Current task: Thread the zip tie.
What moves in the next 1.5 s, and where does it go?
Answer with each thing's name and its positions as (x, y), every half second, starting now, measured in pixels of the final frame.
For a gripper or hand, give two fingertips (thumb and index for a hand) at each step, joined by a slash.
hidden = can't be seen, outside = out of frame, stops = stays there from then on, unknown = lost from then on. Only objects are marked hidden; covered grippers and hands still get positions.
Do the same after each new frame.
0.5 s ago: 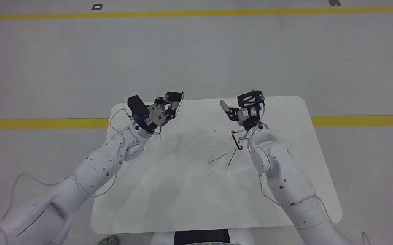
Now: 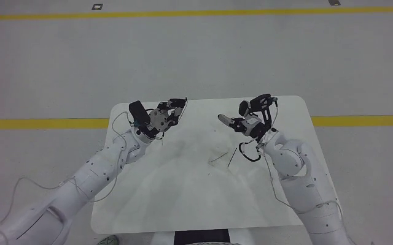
black zip tie: (183, 110) (186, 119) (187, 123) (190, 130)
robot's left gripper: (185, 100)/(185, 100) (190, 107)/(190, 107) (190, 112)/(191, 112) (195, 119)/(195, 119)
robot's right gripper: (218, 117)/(242, 104) (226, 112)/(249, 102) (244, 102)/(259, 97) (244, 102)/(259, 97)

